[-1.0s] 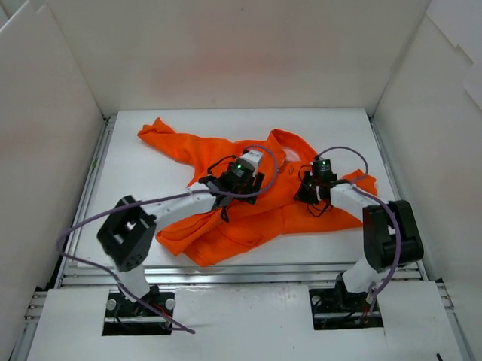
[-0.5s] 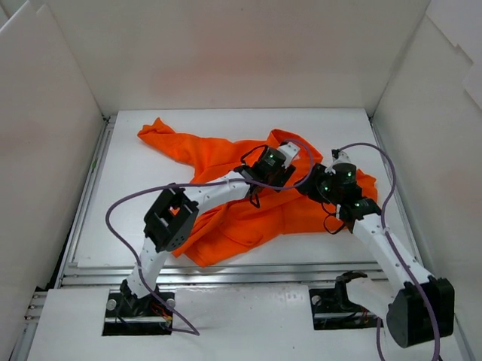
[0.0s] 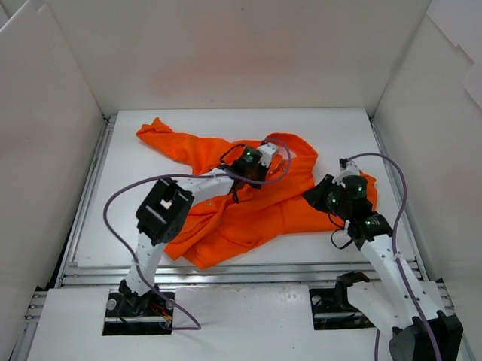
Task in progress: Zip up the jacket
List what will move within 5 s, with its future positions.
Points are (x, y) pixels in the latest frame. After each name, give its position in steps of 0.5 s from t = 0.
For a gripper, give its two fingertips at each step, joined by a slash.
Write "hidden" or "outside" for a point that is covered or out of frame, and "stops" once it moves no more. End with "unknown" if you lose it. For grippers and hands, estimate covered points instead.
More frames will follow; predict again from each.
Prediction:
orange jacket: (252, 194) (247, 196) (246, 198) (246, 199) (246, 199) (246, 199) (246, 198) (247, 195) (255, 186) (258, 182) (258, 182)
robot's left gripper: (264, 179)/(265, 179) (260, 170)/(260, 170) (264, 174)/(264, 174) (264, 175)/(264, 175) (264, 176)/(264, 176) (264, 176)/(264, 176) (263, 175)/(263, 175) (259, 168)/(259, 168) (241, 123)/(260, 129) (193, 154)/(217, 158) (146, 193)/(168, 197)
robot's right gripper: (303, 194)/(303, 194) (285, 175)/(285, 175) (272, 168)/(278, 166) (269, 168)/(274, 164) (265, 170)/(269, 165) (264, 169)/(265, 168) (271, 163)/(273, 162) (281, 142)/(284, 142) (301, 102)/(320, 106) (311, 137)/(337, 143) (340, 190)/(366, 193)

